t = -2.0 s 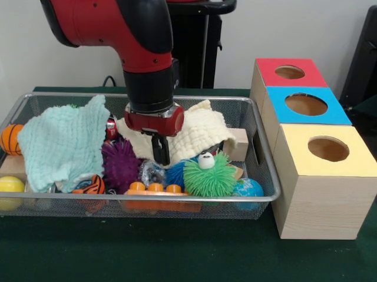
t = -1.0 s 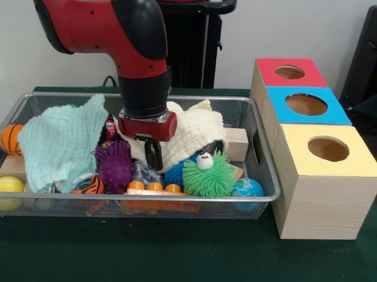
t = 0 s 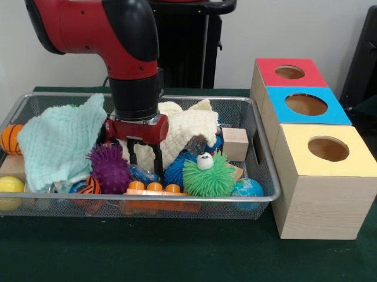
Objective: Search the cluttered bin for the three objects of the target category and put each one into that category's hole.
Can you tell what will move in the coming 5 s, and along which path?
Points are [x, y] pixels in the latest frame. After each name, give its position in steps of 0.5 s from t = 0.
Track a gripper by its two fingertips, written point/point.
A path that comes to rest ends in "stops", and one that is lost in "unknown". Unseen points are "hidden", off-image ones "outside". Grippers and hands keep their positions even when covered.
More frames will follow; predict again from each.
blue item in clear wrapper: [143, 176] [144, 176] [147, 175] [151, 175] stops
gripper: [152, 174]/[135, 171] [155, 174]/[136, 171] [154, 174]/[135, 171] [145, 153]/[126, 150] [135, 149]/[115, 145] [144, 159]/[122, 156] [176, 175]/[153, 174] [171, 172]/[149, 170] [143, 158]/[124, 156] [153, 154]/[132, 153] [180, 157]/[159, 158]

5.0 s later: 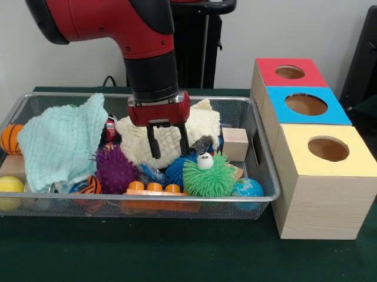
cream cloth: [166, 133] [166, 132] [164, 129] [155, 125] [150, 125] [149, 125] [146, 125] [145, 126] [149, 128] stops
gripper: [179, 157]/[158, 158] [181, 152]/[160, 153] [173, 143]/[154, 139] [137, 149]/[124, 140] [117, 153]/[107, 143] [114, 153]/[104, 141] [107, 147]/[97, 135] [100, 124]/[94, 110] [107, 90]/[101, 76] [100, 86]/[96, 72] [93, 92]/[90, 78]

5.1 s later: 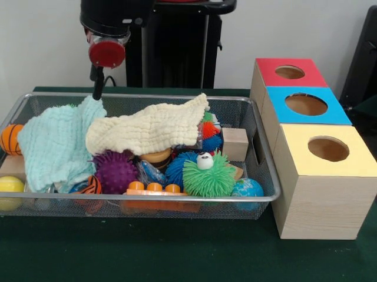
gripper: [90, 93]/[87, 79] [87, 96]/[86, 82] [89, 98]/[88, 84] [99, 100]/[98, 86] [103, 103]/[102, 90] [103, 117]/[101, 103] [115, 123]/[112, 109] [135, 126]/[131, 112] [146, 129]/[142, 116] [149, 145]/[146, 132] [135, 164]/[133, 150]

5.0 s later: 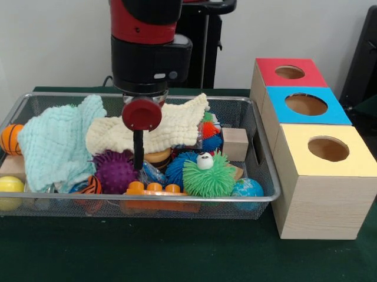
gripper: [137, 159]/[135, 145] [136, 177]/[134, 164] [152, 183]/[149, 169] [158, 183]/[155, 169] [151, 177]/[149, 164] [147, 165]/[145, 151] [155, 165]/[153, 153] [155, 175]/[154, 162] [148, 186]/[148, 173] [148, 186]/[148, 173] [158, 180]/[156, 167]

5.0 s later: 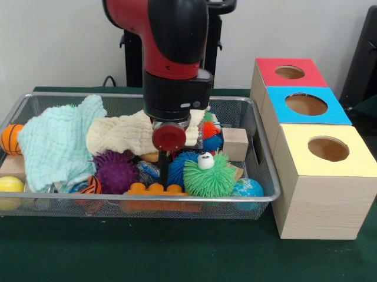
gripper: [157, 181]/[155, 168] [171, 172]/[167, 159] [165, 170]/[162, 158] [153, 167]/[151, 154] [138, 162]/[137, 150] [136, 163]/[135, 150] [136, 163]/[135, 150] [138, 163]/[137, 150] [136, 165]/[136, 152] [137, 167]/[137, 155] [143, 173]/[143, 160]

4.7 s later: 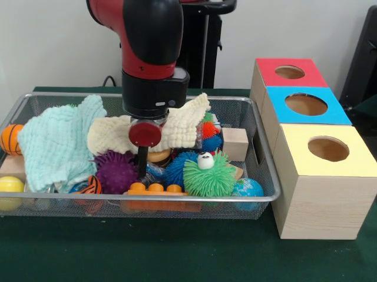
blue item in clear wrapper: [151, 173] [151, 173] [151, 173] [151, 173] [150, 171] [144, 165] [130, 161] [124, 159] [123, 158] stops
purple spiky ball: [116, 172] [116, 172] [116, 172] [116, 172] [116, 171] [115, 171] [109, 170] stops
gripper: [141, 171]/[141, 158] [151, 175]/[151, 162] [157, 179]/[156, 166] [157, 177]/[156, 164] [162, 175]/[160, 162] [153, 175]/[152, 162] [136, 171]/[135, 157] [130, 167]/[129, 154] [129, 168]/[128, 155] [125, 165]/[125, 161] [127, 163]/[126, 159]

